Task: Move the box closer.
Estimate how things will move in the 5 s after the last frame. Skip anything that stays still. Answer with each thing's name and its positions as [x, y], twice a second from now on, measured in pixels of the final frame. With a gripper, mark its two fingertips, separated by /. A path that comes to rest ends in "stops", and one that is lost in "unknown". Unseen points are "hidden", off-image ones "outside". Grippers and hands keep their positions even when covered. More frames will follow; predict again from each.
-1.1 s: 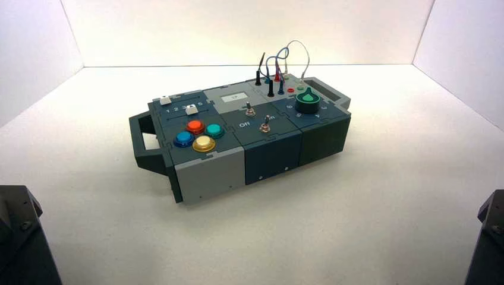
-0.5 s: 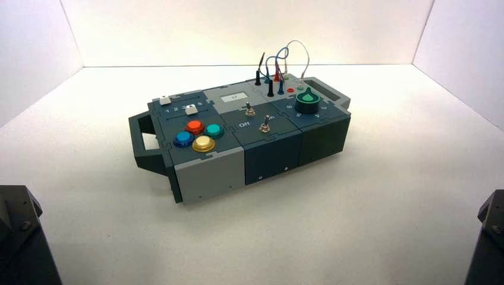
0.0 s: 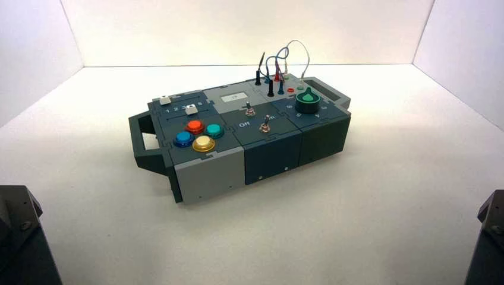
control box with buttons and wires: [240, 135] [240, 135] [240, 135] [240, 135] [240, 135] [241, 135] [242, 138] [244, 144] [247, 151] [250, 159] [253, 167]
robot's left gripper: outside [130, 13]/[130, 13] [152, 41]/[152, 41] [175, 72]/[175, 72] [181, 90]/[181, 90] [182, 92]/[183, 92] [191, 96]/[191, 96] [190, 98]/[190, 98] [199, 101]/[199, 101] [197, 107]/[197, 107] [199, 114]/[200, 114]
robot's right gripper: outside outside [265, 32]/[265, 32] [262, 60]/[262, 60] [262, 63]/[262, 63] [267, 77]/[267, 77] [271, 83]/[272, 83] [276, 87]/[277, 87] [282, 93]/[282, 92] [288, 98]/[288, 98] [296, 106]/[296, 106]

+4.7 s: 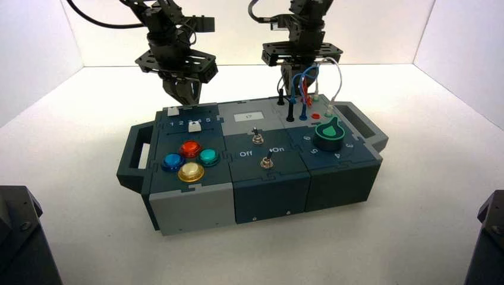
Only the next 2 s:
control box with buttons and wires: [252, 163] [254, 170] [257, 177] stops
robot's left gripper: [198, 110]/[198, 110] [202, 116]/[203, 116] [204, 115]/[204, 115] [221, 54]/[221, 54] outside
robot's right gripper: [291, 101]/[291, 101] [300, 111]/[300, 111] [298, 108]/[298, 108] [294, 40]/[295, 40] [335, 2]/[336, 2]

